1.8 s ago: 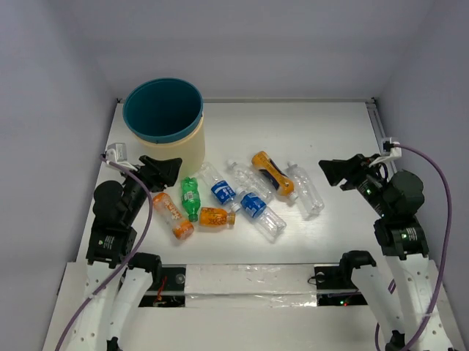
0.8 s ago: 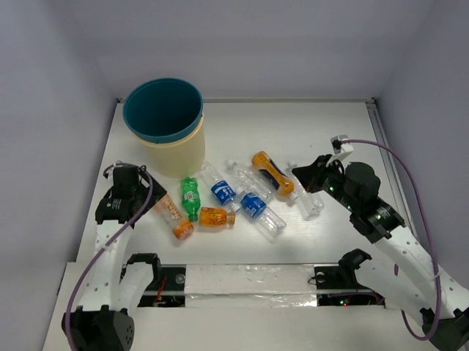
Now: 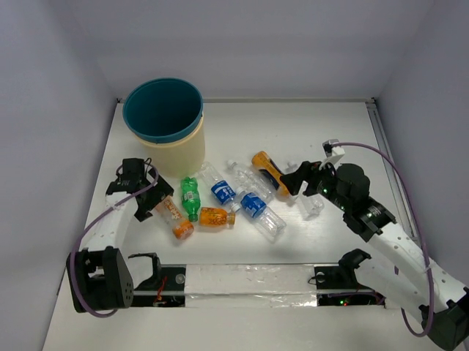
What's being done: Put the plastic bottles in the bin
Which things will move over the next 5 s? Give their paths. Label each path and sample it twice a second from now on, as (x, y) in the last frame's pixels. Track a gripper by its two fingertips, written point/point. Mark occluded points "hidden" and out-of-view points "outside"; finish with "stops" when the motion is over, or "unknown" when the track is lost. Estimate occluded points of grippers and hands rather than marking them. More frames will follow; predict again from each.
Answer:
orange-labelled drink bottle: (171, 214) (172, 214) (175, 214) (178, 195) (168, 157) (160, 118) (154, 89) (161, 115) hidden (166, 137) (166, 137)
clear plastic bottle: (306, 189) (306, 189) (306, 189) (306, 189) (307, 189) (315, 166) (311, 132) (238, 94) (190, 90) (180, 117) (182, 130)
left gripper: (174, 191)/(152, 215) (176, 193)/(155, 215) (181, 194)/(159, 213) (185, 176)/(166, 193) (175, 140)/(158, 163) (166, 103)/(148, 121) (159, 74)/(139, 88) (154, 91)/(146, 116) (173, 148)/(161, 173) (193, 184)/(173, 204) (198, 188)/(177, 206)
right gripper: (280, 178)/(304, 195) (280, 181)/(301, 191) (285, 178)/(305, 184) (292, 181)/(312, 184) (291, 182)/(314, 183) (300, 162)/(322, 166) (296, 127)/(317, 142) (223, 87)/(246, 106) (173, 78)/(199, 95) (187, 85)/(207, 105) (235, 123)/(252, 136)

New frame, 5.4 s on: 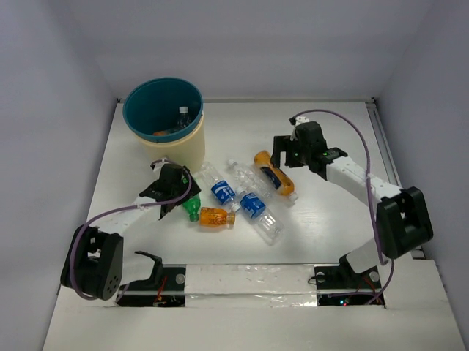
green soda bottle: (191, 198) (188, 200) (177, 176) (157, 93) (165, 99) (170, 125) (170, 127) (169, 127) (169, 125) stops
orange bottle with dark label: (276, 175) (273, 176) (276, 173) (285, 153) (255, 119) (209, 83) (186, 88) (186, 123) (186, 121) stops
left gripper: (200, 190)/(178, 205) (196, 192)/(177, 203) (184, 165)/(169, 180) (162, 78)/(149, 96) (165, 95)/(154, 114) (163, 129)/(157, 154) (193, 180)/(173, 200) (211, 183)/(190, 199) (219, 180)/(199, 194) (220, 178)/(203, 191) (215, 171)/(201, 185)
right gripper: (273, 165)/(290, 167) (265, 168)/(283, 165) (264, 166)/(282, 163) (275, 143)/(293, 145) (246, 106)/(265, 116) (200, 65)/(221, 84) (177, 63)/(198, 83) (197, 88)/(218, 110) (242, 146)/(262, 163) (245, 175)/(265, 177) (240, 183)/(257, 179)

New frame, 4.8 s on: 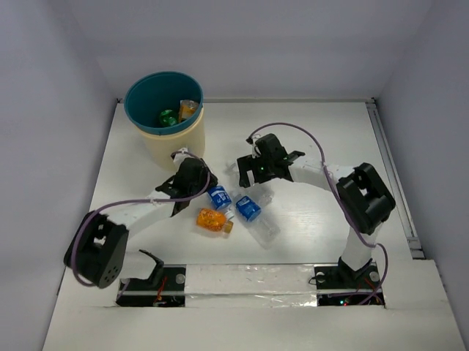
blue-labelled water bottle: (215, 192) (199, 153) (167, 93) (156, 108) (151, 114) stops
clear plastic bottle: (251, 182) (251, 177) (258, 161) (246, 128) (209, 80) (181, 80) (174, 92) (168, 102) stops
small orange juice bottle: (214, 221) (217, 216) (217, 216) (217, 216) (217, 216) (217, 216) (217, 216) (217, 216) (217, 216) (215, 208) (207, 161)
blue-labelled water bottle: (256, 216) (254, 218) (257, 216) (264, 211) (268, 207) (267, 208) (266, 208) (266, 208) (266, 208) (266, 208) (264, 203)
left gripper: (218, 181)/(202, 192) (199, 138)/(186, 153) (165, 76)/(150, 90) (167, 84)/(136, 102) (171, 126)/(157, 151) (199, 190)/(177, 212) (212, 205)/(188, 227) (222, 215)/(196, 237) (221, 208)/(201, 225) (217, 198)/(204, 213) (206, 151)/(194, 168)
right gripper: (242, 186)/(259, 182) (240, 175)/(257, 172) (246, 159)/(264, 161) (233, 123)/(255, 135) (198, 74)/(220, 92) (177, 76)/(199, 94) (211, 108)/(233, 127) (242, 156)/(266, 171) (254, 201)/(273, 203) (253, 210)/(271, 203) (252, 206)/(270, 199)

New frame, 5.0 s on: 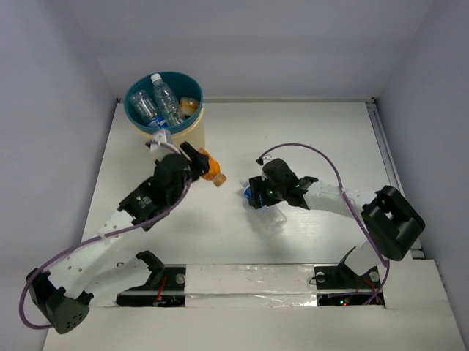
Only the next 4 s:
small orange juice bottle: (209, 166) (181, 86) hidden (186, 102) (186, 102) (189, 98) stops
blue-labelled water bottle: (264, 204) (261, 194) (258, 189) (227, 120) (163, 77) (160, 91) (159, 98) stops
left gripper: (208, 156)/(196, 174) (183, 71)/(167, 87) (198, 85)/(169, 95) (161, 85)/(157, 118) (141, 118)/(148, 150) (147, 124)/(153, 155) (150, 126)/(155, 157) (150, 128)/(155, 159) (157, 134)/(159, 165)
right gripper: (253, 207)/(270, 200) (248, 195)/(268, 197) (244, 188)/(266, 193) (211, 118)/(237, 135) (149, 74)/(176, 95) (147, 88)/(170, 106) (151, 97)/(176, 115) (167, 94)/(190, 118) (206, 113)/(225, 143)

